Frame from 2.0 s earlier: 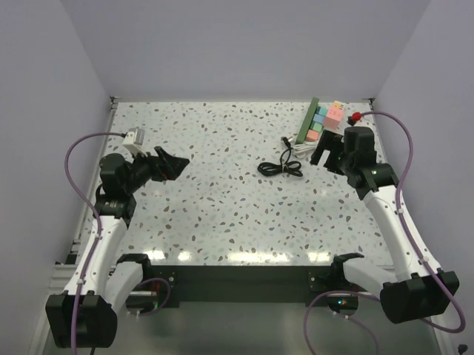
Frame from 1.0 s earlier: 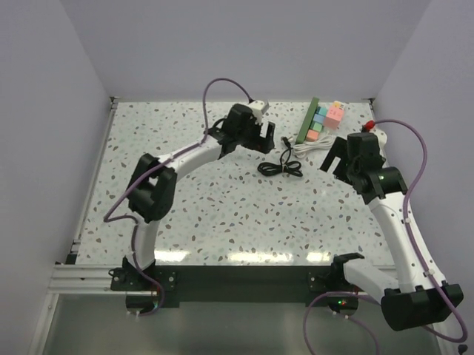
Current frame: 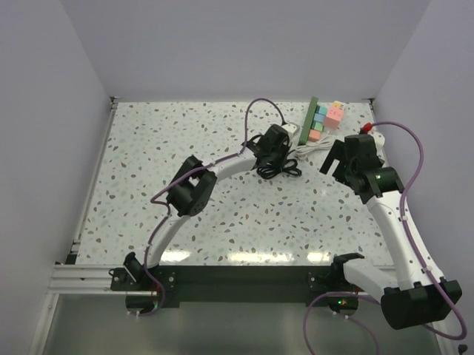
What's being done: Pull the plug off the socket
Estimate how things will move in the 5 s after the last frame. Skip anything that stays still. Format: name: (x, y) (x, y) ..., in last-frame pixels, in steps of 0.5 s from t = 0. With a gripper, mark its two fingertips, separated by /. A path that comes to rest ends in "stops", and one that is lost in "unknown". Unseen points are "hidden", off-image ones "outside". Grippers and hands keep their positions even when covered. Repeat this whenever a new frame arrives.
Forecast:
green power strip: (308, 121) (286, 135) (258, 165) (254, 170) (254, 170) (260, 172) (256, 195) (255, 196) (253, 199) (254, 209) (254, 209)
bundled black cord: (279, 168) (241, 175) (225, 220) (223, 229) (223, 229) (222, 229) (213, 255) (213, 257) (213, 258) (215, 263) (215, 263)
teal plug: (321, 111) (306, 129) (277, 153) (273, 159) (273, 159) (280, 167) (277, 187) (275, 188) (274, 189) stops
blue plug: (318, 118) (299, 136) (272, 162) (268, 168) (268, 168) (273, 175) (270, 196) (269, 197) stops
light green plug: (317, 126) (292, 143) (267, 171) (263, 177) (263, 177) (266, 183) (262, 205) (261, 206) (262, 207) (264, 212) (264, 212)
small salmon plug: (314, 135) (284, 150) (261, 181) (256, 188) (256, 188) (258, 192) (253, 214) (254, 215) (255, 218) (258, 224) (258, 224)
robot's left gripper: (283, 161)/(284, 162) (244, 166)/(245, 166) (223, 211)/(230, 213) (230, 184)/(252, 193) (234, 186)/(252, 199) (242, 192)/(248, 196) (238, 219)/(244, 221) (239, 221)/(244, 223) (234, 216)/(252, 223) (243, 193)/(263, 202) (242, 196)/(261, 205)
robot's right gripper: (328, 167)/(354, 179) (322, 171)/(348, 181) (305, 176)/(329, 185) (301, 180)/(324, 190) (298, 181)/(321, 189) (292, 181)/(309, 189) (280, 180)/(292, 190) (270, 186)/(278, 193) (269, 186)/(273, 189) stops

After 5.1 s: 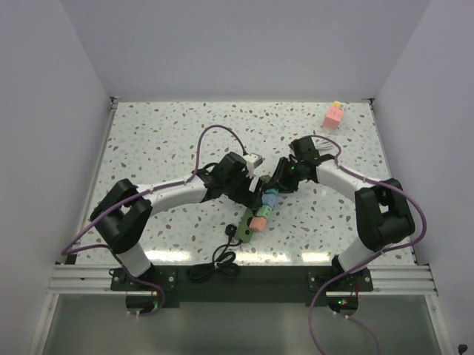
green power strip: (254, 209) (252, 206) (252, 205) (254, 205) (257, 205) (260, 204) (256, 203) (241, 194) (226, 185) (215, 182) (221, 188)
bundled black cord: (215, 263) (215, 263) (214, 264) (214, 264) (214, 264) (216, 263) (215, 261) (215, 255) (214, 248) (214, 245) (214, 251)
teal plug: (272, 191) (270, 187) (270, 188) (273, 189) (277, 190) (280, 192) (282, 192) (282, 193) (283, 193) (285, 195) (292, 209)
blue plug: (270, 200) (267, 198) (266, 198) (268, 199) (272, 201) (274, 201) (271, 199) (255, 189) (239, 178) (227, 172) (234, 181)
light green plug: (264, 212) (262, 209) (261, 210) (263, 212) (266, 213) (267, 214) (264, 211) (250, 200) (237, 189) (227, 183) (232, 191)
small salmon plug: (258, 224) (256, 222) (256, 222) (256, 223) (258, 225) (259, 226) (257, 223) (245, 212) (234, 200) (225, 195) (228, 204)
robot's left gripper: (243, 195)/(261, 205) (242, 190)/(257, 197) (251, 195)/(256, 197) (253, 196)/(258, 198) (254, 196)/(260, 198) (256, 195)/(262, 197) (259, 196)/(264, 197) (253, 191)/(258, 192) (253, 191)/(259, 192) (212, 174)/(219, 173) (220, 182)/(227, 182)
robot's right gripper: (267, 188)/(272, 191) (265, 185)/(270, 188) (264, 184)/(269, 187) (270, 187)/(275, 189) (272, 188)/(277, 191) (274, 188)/(279, 190) (280, 190)/(285, 192) (273, 184)/(277, 188) (274, 187)/(279, 189) (280, 191)/(286, 193) (285, 208)/(296, 213)

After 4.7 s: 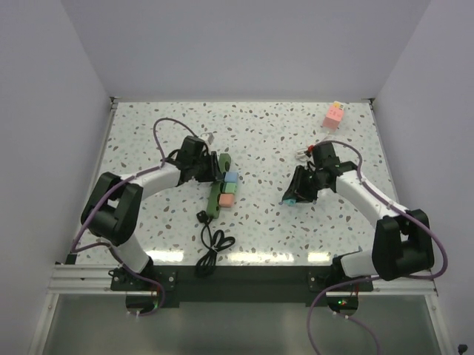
green power strip: (218, 186) (224, 190) (229, 193) (232, 193) (233, 192) (234, 192) (237, 195) (237, 196) (236, 196) (231, 195) (223, 194)
bundled black cord: (214, 248) (214, 253) (214, 256) (215, 257) (215, 258) (216, 259) stops
teal plug: (290, 200) (293, 218) (295, 226) stops
blue plug: (231, 177) (237, 183) (243, 187) (247, 188) (246, 185) (247, 184) (249, 186) (249, 187) (249, 188) (257, 188) (268, 198)
light green plug: (230, 188) (234, 194) (238, 198) (242, 199) (242, 197) (244, 197) (247, 199) (246, 201) (245, 201) (240, 199) (233, 198)
small salmon plug: (227, 200) (229, 206) (233, 210) (236, 211) (237, 209) (239, 209) (243, 212) (242, 214) (240, 214) (237, 213) (230, 212)
robot's left gripper: (217, 178)/(223, 178) (223, 184)/(229, 184) (228, 184)/(234, 185) (231, 186)/(236, 187) (232, 182)/(238, 183) (231, 183)/(238, 183) (231, 169)/(249, 172) (244, 176)/(250, 177) (244, 176)/(250, 177) (245, 176)/(251, 177) (224, 175)/(230, 175)
robot's right gripper: (284, 198)/(290, 200) (282, 208)/(301, 215) (260, 188)/(275, 196) (245, 186)/(252, 191) (240, 189)/(250, 194) (241, 188)/(246, 191) (243, 192)/(248, 194) (243, 193)/(248, 195) (241, 190)/(250, 193) (248, 192)/(253, 193) (265, 200)/(270, 201)

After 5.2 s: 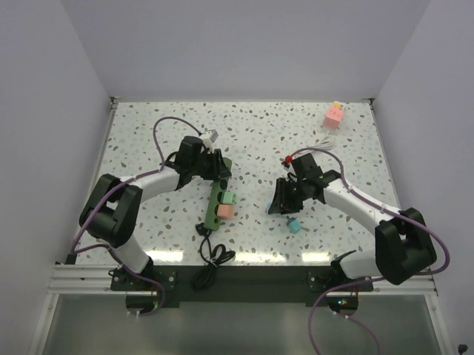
green power strip: (218, 194) (218, 194) (222, 194) (224, 195) (224, 195) (231, 193) (236, 189) (224, 186) stops
bundled black cord: (213, 262) (213, 262) (214, 262) (214, 263) (214, 263) (218, 264) (223, 264) (222, 260) stops
blue plug: (273, 207) (283, 222) stops
light green plug: (229, 198) (229, 198) (231, 199) (233, 200) (233, 200) (241, 198) (257, 203) (271, 221) (275, 234) stops
small salmon plug: (225, 212) (225, 212) (228, 212) (230, 213) (230, 213) (237, 212) (242, 208) (231, 204) stops
robot's left gripper: (224, 174)/(231, 174) (224, 174)/(231, 174) (231, 175)/(237, 175) (232, 175)/(238, 176) (230, 182)/(241, 182) (232, 188)/(238, 188) (231, 181)/(237, 181) (229, 179)/(235, 180) (230, 179)/(237, 179) (232, 178)/(239, 178) (232, 179)/(241, 179)
robot's right gripper: (270, 212)/(276, 213) (268, 217)/(286, 219) (240, 197)/(256, 199) (230, 202)/(237, 203) (228, 201)/(233, 202) (230, 201)/(235, 201) (261, 206)/(266, 206) (267, 221)/(273, 221) (251, 207)/(269, 209) (228, 204)/(243, 205) (229, 206)/(234, 206)

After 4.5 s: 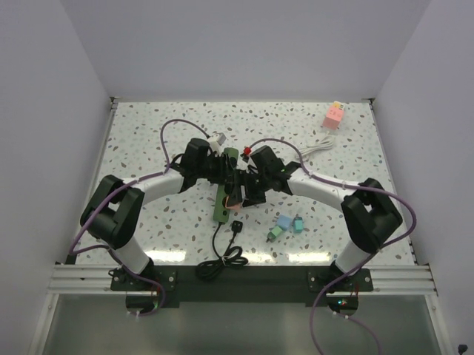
green power strip: (226, 185) (226, 184) (228, 183) (234, 179) (213, 172) (168, 138) (148, 131) (153, 132) stops
bundled black cord: (222, 260) (222, 259) (222, 258) (224, 255) (219, 242) (186, 202) (166, 182) stops
small salmon plug: (234, 203) (234, 202) (236, 201) (250, 199) (272, 210) (271, 219) stops
pink cube adapter: (333, 118) (333, 118) (333, 118) (333, 118) (333, 118) (333, 118) (333, 118) (333, 118) (333, 118) (333, 118) (300, 138)
white power strip: (333, 120) (333, 120) (333, 120) (333, 120) (333, 120) (333, 120) (333, 120) (333, 120) (333, 120) (333, 120) (302, 138)
yellow plug: (337, 106) (337, 106) (337, 106) (337, 106) (337, 106) (337, 106) (337, 106) (337, 106) (337, 106) (337, 106) (304, 129)
bundled white cord: (315, 148) (315, 148) (315, 148) (315, 148) (315, 148) (315, 148) (315, 148) (315, 148) (315, 148) (314, 149) (278, 171)
robot's left gripper: (232, 178)/(239, 178) (232, 179)/(241, 179) (234, 190)/(239, 190) (241, 182)/(246, 182) (221, 180)/(228, 180) (167, 143)/(174, 141) (147, 137)/(158, 134) (141, 136)/(161, 129) (183, 145)/(203, 142) (196, 174)/(214, 173) (193, 173)/(212, 172)
robot's right gripper: (228, 204)/(243, 205) (229, 206)/(234, 206) (229, 204)/(234, 204) (252, 202)/(258, 202) (267, 216)/(273, 216) (266, 222)/(272, 223) (264, 223)/(275, 224) (261, 191)/(285, 194) (290, 148)/(313, 157) (307, 148)/(314, 153) (275, 170)/(278, 171)

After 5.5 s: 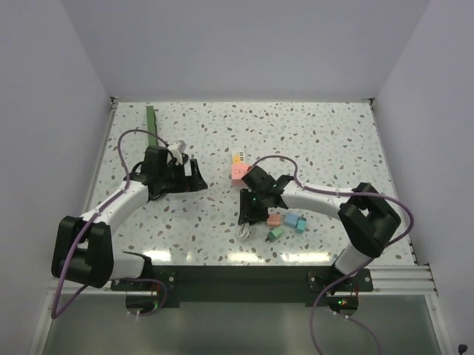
pink cube adapter: (240, 174) (240, 178) (240, 178) (244, 181) (246, 199) (242, 198) (237, 197) (252, 179) (267, 189) (288, 196) (292, 200)
white power strip: (240, 171) (240, 175) (240, 175) (240, 178) (231, 196) (227, 195) (223, 195) (216, 200) stops
yellow plug: (237, 160) hidden hidden hidden (234, 187) (231, 184) (228, 184) (221, 192) stops
bundled white cord: (245, 218) (244, 220) (244, 220) (246, 221) (251, 245) (247, 243) (244, 243) (237, 246) (234, 247) stops
robot's left gripper: (187, 188)/(207, 186) (186, 192)/(205, 188) (184, 190)/(204, 185) (186, 186)/(206, 181) (203, 185)/(220, 177) (215, 184)/(232, 175) (224, 179)/(230, 175) (215, 185)/(221, 181) (217, 178)/(223, 175) (221, 180)/(227, 179) (222, 181)/(228, 180)
robot's right gripper: (239, 222)/(248, 223) (222, 194)/(245, 190) (232, 182)/(256, 175) (238, 181)/(253, 178) (237, 204)/(249, 202) (232, 200)/(244, 199) (229, 201)/(241, 201) (248, 180)/(258, 181) (256, 188)/(270, 188) (283, 199)/(299, 200) (279, 196)/(305, 198)

